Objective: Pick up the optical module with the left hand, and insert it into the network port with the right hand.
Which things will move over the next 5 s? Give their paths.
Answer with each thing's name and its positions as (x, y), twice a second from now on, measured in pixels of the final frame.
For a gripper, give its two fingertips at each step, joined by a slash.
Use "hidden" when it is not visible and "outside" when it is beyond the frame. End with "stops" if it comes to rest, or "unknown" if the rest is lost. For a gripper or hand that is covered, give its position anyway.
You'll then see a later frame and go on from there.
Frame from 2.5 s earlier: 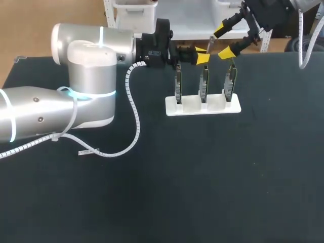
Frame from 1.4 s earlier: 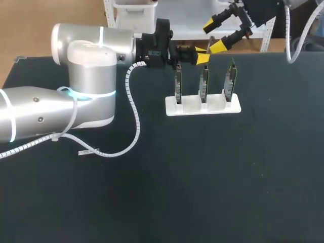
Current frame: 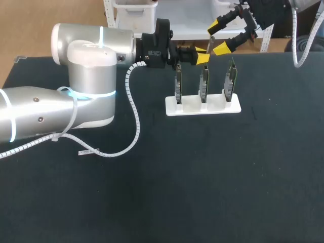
robot's left gripper: (207, 55)/(208, 57) (207, 55)/(208, 57) (207, 55)/(208, 57) (207, 55)/(208, 57) (206, 53)/(208, 60) (205, 48)/(210, 65) (199, 46)/(203, 65) (196, 48)/(200, 68) (193, 51)/(197, 71) stops
robot's right gripper: (215, 51)/(209, 33) (213, 51)/(208, 33) (212, 51)/(207, 32) (211, 47)/(208, 36) (210, 43)/(209, 40) (210, 42)/(209, 39) (210, 43)/(209, 40) stops

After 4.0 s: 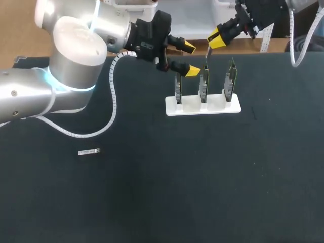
small silver optical module: (209, 50) (210, 50) (210, 51) (209, 51) (209, 51) (209, 51) (209, 51) (208, 54) (209, 55) (208, 55) (206, 56)
robot's right gripper: (210, 44)/(209, 41) (210, 44)/(209, 41) (211, 45)/(210, 42) (211, 47)/(209, 44) (210, 45)/(208, 43) (210, 47)/(209, 44) (209, 46)/(208, 43) (208, 51)/(208, 48) (211, 52)/(210, 49) (208, 52)/(207, 49) (206, 53)/(205, 50)

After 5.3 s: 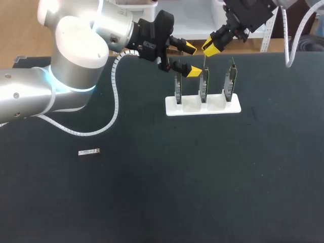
robot's right gripper: (206, 53)/(205, 50) (207, 54)/(206, 52) (207, 55)/(206, 52) (206, 54)/(205, 51) (205, 54)/(204, 52) (206, 54)/(205, 51) (205, 54)/(205, 52) (206, 56)/(205, 53) (206, 58)/(205, 55) (208, 60)/(205, 45) (218, 64)/(215, 45)

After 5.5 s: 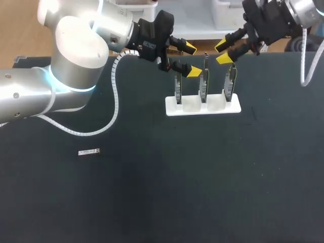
small silver optical module: (206, 62) (206, 62) (206, 62) (206, 63) (206, 66) (205, 69) (205, 72) stops
robot's right gripper: (218, 60)/(217, 50) (215, 52)/(215, 51) (208, 47)/(208, 47) (203, 49)/(203, 49) (204, 53)/(204, 53) (204, 58)/(204, 58) (203, 61)/(203, 61) (204, 62)/(204, 61) (204, 62)/(204, 62) (203, 62)/(203, 62) (207, 51)/(207, 51)

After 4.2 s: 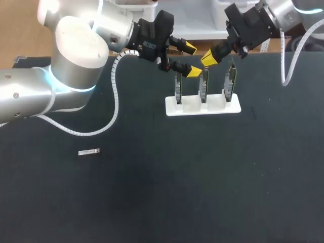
robot's left gripper: (194, 52)/(199, 72) (194, 52)/(199, 72) (194, 52)/(199, 72) (194, 52)/(199, 72) (194, 52)/(199, 72) (194, 52)/(199, 72) (194, 52)/(199, 72) (194, 52)/(199, 72) (194, 52)/(199, 72) (183, 39)/(189, 60) (151, 39)/(157, 64)
robot's right gripper: (204, 62)/(203, 62) (202, 58)/(202, 58) (216, 53)/(216, 53) (244, 59)/(244, 59) (250, 59)/(250, 59) (249, 57)/(249, 57) (245, 56)/(245, 56) (245, 58)/(245, 58) (247, 65)/(243, 53) (248, 68)/(243, 50) (248, 68)/(243, 50)

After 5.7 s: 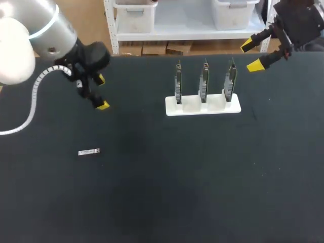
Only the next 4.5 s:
robot's left gripper: (102, 84)/(105, 106) (93, 88)/(95, 109) (91, 90)/(93, 112) (82, 92)/(86, 117) (72, 109)/(73, 133) (71, 116)/(72, 139) (69, 120)/(69, 144) (64, 132)/(62, 157) (72, 142)/(73, 168) (75, 145)/(75, 171)

